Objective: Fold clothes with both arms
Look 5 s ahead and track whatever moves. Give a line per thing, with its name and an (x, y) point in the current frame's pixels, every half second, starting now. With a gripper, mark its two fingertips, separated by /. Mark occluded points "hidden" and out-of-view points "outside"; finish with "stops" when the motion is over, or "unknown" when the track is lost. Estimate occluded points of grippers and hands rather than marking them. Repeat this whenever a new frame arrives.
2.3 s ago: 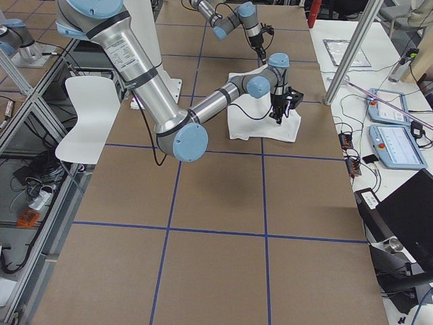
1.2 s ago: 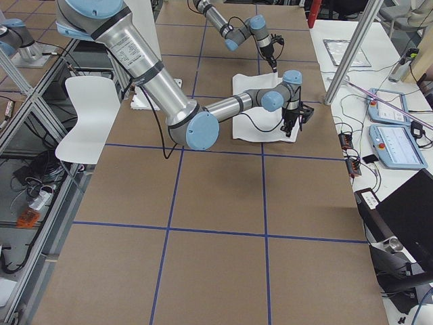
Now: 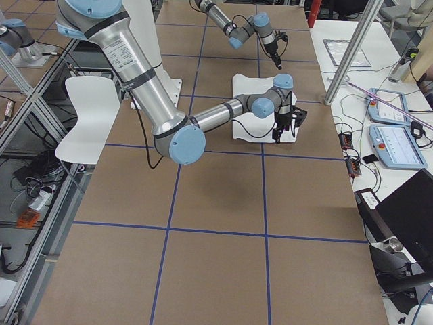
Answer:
white T-shirt: (265, 110) (265, 110) (265, 110) (265, 110) (265, 110) (257, 112) (237, 117) (218, 122) (210, 124) stops
robot's left gripper: (278, 67)/(281, 69) (278, 66)/(280, 69) (278, 66)/(280, 69) (278, 66)/(280, 69) (278, 66)/(280, 69) (277, 65)/(279, 68) (266, 66)/(268, 67) (245, 70)/(247, 71) (225, 75)/(229, 77) (212, 81)/(215, 84) (210, 84)/(213, 87)
robot's right gripper: (286, 131)/(277, 143) (256, 126)/(244, 136) (242, 129)/(229, 137) (238, 132)/(230, 137) (234, 134)/(234, 134) (226, 132)/(225, 132) (191, 126)/(191, 127) (166, 124)/(166, 124) (160, 119)/(154, 122) (172, 110)/(159, 118) (177, 111)/(163, 118)

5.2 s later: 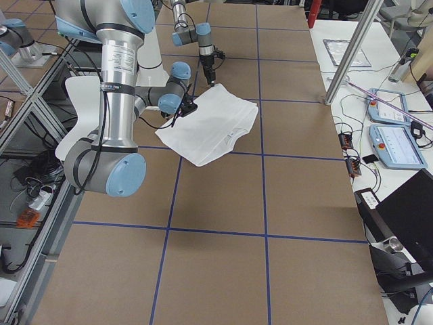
white T-shirt: (209, 125) (209, 125) (209, 125) (209, 125) (209, 125) (209, 125) (209, 125) (209, 125) (217, 119) (226, 114) (235, 108)
robot's left gripper: (210, 85)/(213, 87) (211, 88)/(214, 90) (218, 87)/(218, 87) (229, 82)/(229, 82) (226, 81)/(228, 83) (218, 84)/(220, 87) (215, 85)/(218, 88) (213, 86)/(215, 89) (213, 88)/(213, 88) (223, 84)/(223, 84) (253, 75)/(253, 75)
robot's right gripper: (182, 111)/(168, 119) (190, 113)/(176, 121) (191, 113)/(177, 121) (192, 110)/(178, 118) (207, 110)/(193, 118) (231, 107)/(218, 118) (239, 106)/(227, 117) stops

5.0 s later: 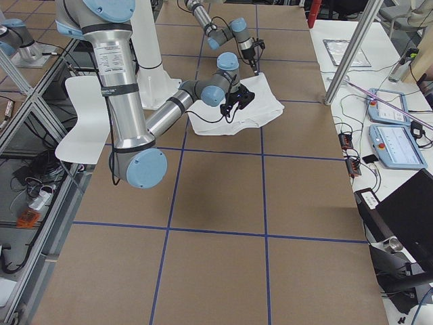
white T-shirt: (235, 108) (242, 104) (249, 100) (250, 99) (250, 99) (250, 99) (250, 99) (250, 99) (247, 100) (245, 100) (243, 101)
robot's left gripper: (256, 76)/(256, 76) (282, 77)/(282, 77) (284, 76)/(285, 78) (277, 69)/(279, 73) (274, 68)/(276, 71) (274, 69)/(275, 72) (273, 69)/(275, 72) (273, 69)/(275, 71) (270, 66)/(272, 68) (244, 64)/(247, 63) (216, 70)/(219, 70)
robot's right gripper: (242, 105)/(229, 116) (242, 105)/(230, 117) (237, 103)/(225, 115) (222, 101)/(211, 112) (213, 103)/(203, 114) (210, 104)/(200, 114) (210, 106)/(202, 114) (206, 110)/(206, 110) (206, 109)/(206, 110) (200, 107)/(199, 108) (198, 108)/(197, 108)

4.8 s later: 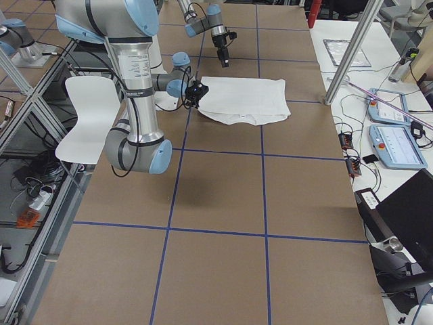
white T-shirt: (244, 101) (243, 101) (243, 101) (243, 101) (243, 101) (243, 101) (238, 100) (231, 99) (229, 100) (235, 101) (240, 102)
robot's left gripper: (226, 67)/(229, 67) (210, 74)/(213, 75) (206, 77)/(208, 79) (204, 79)/(206, 80) (202, 80)/(203, 81) (202, 80)/(202, 80) (200, 76)/(201, 76) (192, 66)/(192, 66) (202, 63)/(202, 63) (230, 67)/(231, 67) (248, 72)/(248, 73)
robot's right gripper: (198, 107)/(197, 108) (197, 107)/(197, 108) (197, 107)/(197, 108) (197, 107)/(196, 107) (197, 106)/(196, 107) (197, 106)/(196, 107) (194, 107)/(193, 107) (183, 101)/(182, 101) (201, 93)/(200, 94) (230, 100)/(229, 101) (248, 106)/(248, 107)

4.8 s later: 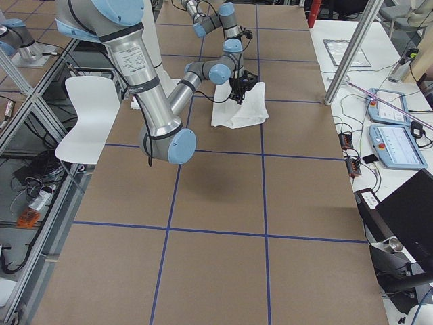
robot's left gripper: (241, 70)/(242, 70) (252, 74)/(252, 74) (260, 71)/(261, 73) (263, 54)/(263, 59) (261, 33)/(257, 38) (258, 14)/(254, 20) (257, 6)/(253, 11) (257, 5)/(252, 11) outside/(252, 4) outside outside
robot's right gripper: (240, 103)/(240, 104) (255, 109)/(255, 110) (268, 112)/(265, 117) (281, 130)/(277, 144) (278, 160)/(280, 177) (269, 185)/(271, 206) (264, 194)/(266, 215) (262, 195)/(264, 217) (260, 193)/(262, 215) (255, 198)/(256, 220) (253, 199)/(255, 222)

